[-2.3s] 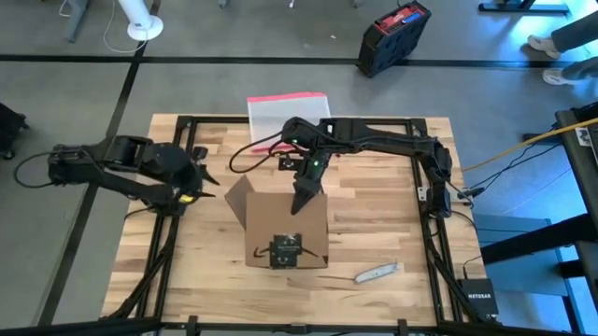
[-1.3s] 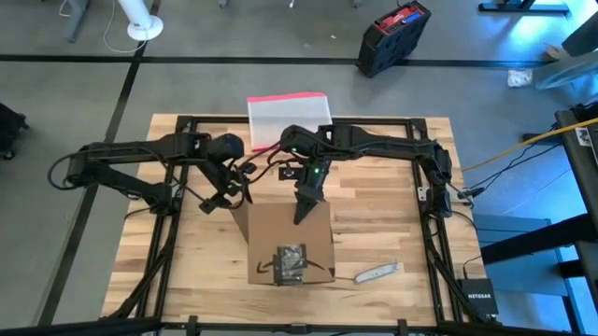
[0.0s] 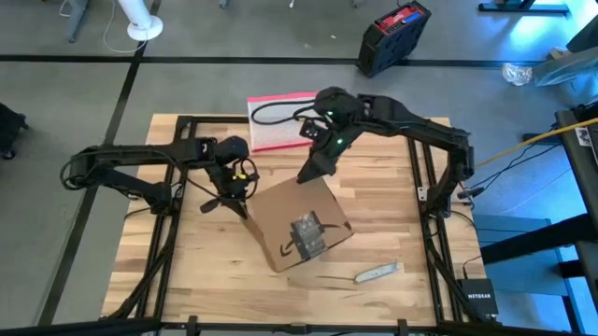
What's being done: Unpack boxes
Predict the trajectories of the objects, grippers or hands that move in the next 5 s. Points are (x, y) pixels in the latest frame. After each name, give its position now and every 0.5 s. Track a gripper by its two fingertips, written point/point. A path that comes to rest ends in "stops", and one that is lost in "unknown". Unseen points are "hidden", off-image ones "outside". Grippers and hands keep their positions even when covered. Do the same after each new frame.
brown cardboard box: (296, 223) (300, 215) (305, 206) (306, 202) (306, 200) (306, 197) (307, 193) (306, 193) (301, 197) (298, 204) (296, 216)
robot's left gripper: (247, 216)/(247, 216) (251, 208)/(251, 208) (252, 200)/(252, 200) (253, 195)/(253, 195) (253, 195)/(253, 195) (254, 194)/(254, 194) (255, 193)/(255, 193) (254, 194)/(254, 194) (252, 195)/(252, 195) (254, 201)/(254, 201) (246, 208)/(246, 208)
robot's right gripper: (298, 184)/(299, 179) (318, 186)/(321, 178) (341, 206)/(345, 195) (352, 235)/(359, 223) (350, 242)/(357, 233) (332, 235)/(338, 223) (348, 231)/(354, 220) (350, 218)/(358, 209) (337, 219)/(344, 209) (339, 225)/(342, 217) (340, 229)/(342, 224)

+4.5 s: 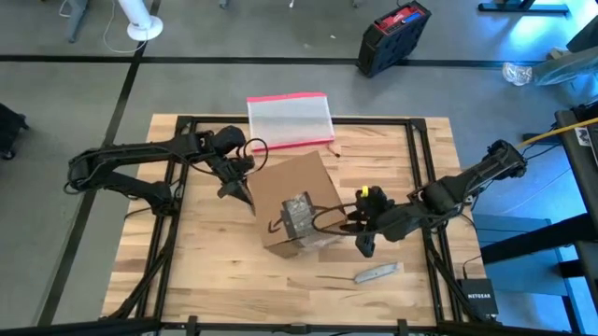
robot's left gripper: (254, 201)/(254, 201) (246, 208)/(246, 208) (244, 204)/(244, 204) (253, 186)/(253, 186) (252, 187)/(252, 187) (249, 187)/(249, 187) (246, 182)/(250, 187) (239, 177)/(244, 184) (232, 169)/(237, 177) (240, 166)/(242, 174) (261, 175)/(263, 180)
robot's right gripper: (339, 225)/(342, 217) (340, 229)/(342, 224) (346, 236)/(348, 230) (354, 236)/(357, 228) (337, 238)/(341, 231) (336, 237)/(339, 229) (337, 236)/(340, 227) (331, 216)/(335, 208) (331, 193)/(336, 187) (329, 180)/(335, 175) (325, 173)/(331, 169)

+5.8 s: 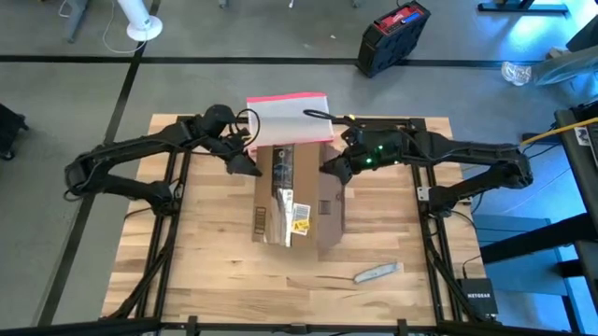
brown cardboard box: (298, 195) (298, 192) (293, 196) (272, 230) (229, 283) (206, 294) stops
robot's left gripper: (262, 173)/(262, 177) (258, 169)/(256, 173) (255, 179)/(252, 183) (235, 191)/(235, 198) (225, 190)/(226, 198) (217, 196)/(216, 203) (199, 224)/(194, 232) (191, 244)/(187, 254) (196, 249)/(193, 260) (200, 251)/(199, 255) (200, 252)/(200, 252)
robot's right gripper: (317, 169)/(321, 166) (316, 167)/(320, 163) (316, 169)/(318, 164) (314, 200)/(313, 193) (328, 212)/(328, 206) (330, 225)/(329, 218) (331, 226)/(330, 218) (333, 227)/(331, 219) (335, 228)/(333, 220) stops

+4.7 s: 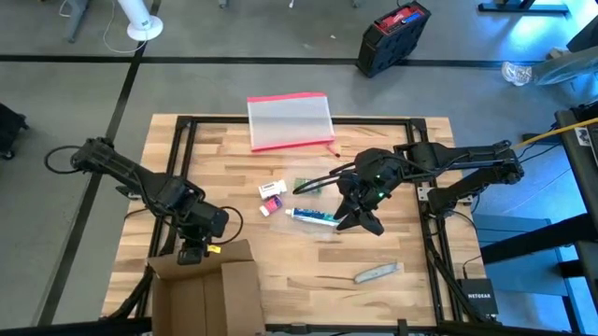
brown cardboard box: (206, 292) (206, 290) (222, 265) (214, 233) (213, 230) stops
robot's left gripper: (200, 252)/(199, 254) (202, 248)/(202, 248) (206, 224)/(206, 224) (191, 202)/(191, 202) (189, 198)/(189, 198) (189, 198)/(189, 198) (189, 199)/(189, 199) (188, 198)/(190, 200) (193, 193)/(196, 196) (194, 181)/(197, 186) (191, 185)/(193, 190)
robot's right gripper: (337, 229)/(335, 220) (337, 229)/(335, 220) (337, 229)/(335, 220) (337, 229)/(335, 220) (337, 226)/(334, 217) (325, 224)/(322, 214) (311, 222)/(308, 212) (301, 218)/(299, 209) (288, 224)/(286, 216) (275, 216)/(274, 208) (270, 219)/(269, 212)

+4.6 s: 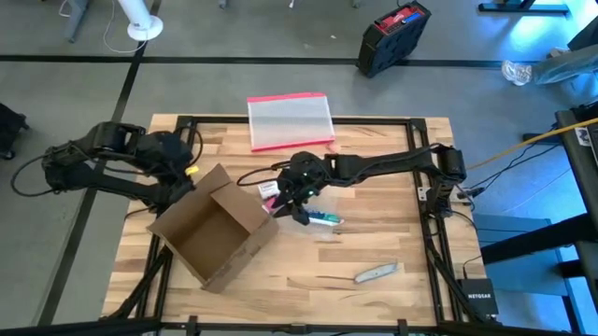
brown cardboard box: (213, 229) (214, 228) (219, 218) (215, 209) (206, 204) stops
robot's left gripper: (193, 183)/(196, 188) (190, 185)/(192, 190) (187, 192)/(189, 197) (189, 217)/(191, 222) (188, 230)/(189, 234) (194, 231)/(195, 235) (197, 228)/(198, 233) (219, 212)/(219, 217) (235, 158)/(237, 164) (254, 143)/(256, 147) (267, 135)/(268, 140)
robot's right gripper: (274, 217)/(272, 209) (270, 218)/(270, 214) (257, 197)/(257, 197) (254, 175)/(254, 175) (239, 157)/(239, 157) (249, 165)/(250, 157) (257, 158)/(257, 146) (288, 179)/(289, 165) (291, 197)/(296, 182) (295, 213)/(305, 199) (311, 242)/(324, 230)

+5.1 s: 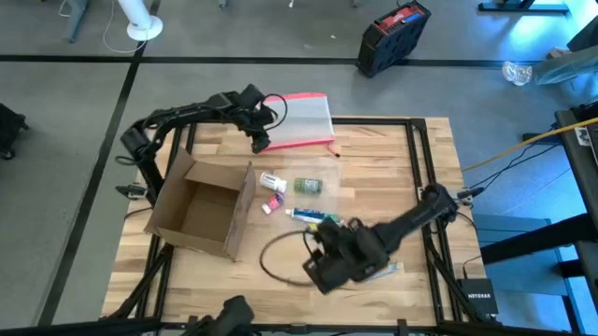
translucent pouch with pink trim: (290, 122) (290, 122) (290, 122) (290, 123) (290, 123) (290, 123) (289, 126) (287, 135) stops
robot's left gripper: (268, 138)/(269, 142) (267, 145)/(268, 150) (266, 150)/(266, 154) (266, 151)/(266, 151) (274, 150)/(274, 150) (267, 135)/(269, 144) (270, 144)/(271, 152) (273, 165)/(273, 172) (280, 119)/(284, 125) (262, 103)/(268, 108) (262, 117)/(267, 121)
robot's right gripper: (315, 250)/(329, 239) (335, 277)/(350, 268) (344, 286)/(359, 279) (343, 285)/(358, 277) (343, 285)/(357, 276) (342, 284)/(357, 275) (342, 284)/(357, 276) (342, 284)/(356, 275) (333, 272)/(348, 263) (317, 238)/(332, 230) (304, 195)/(317, 185)

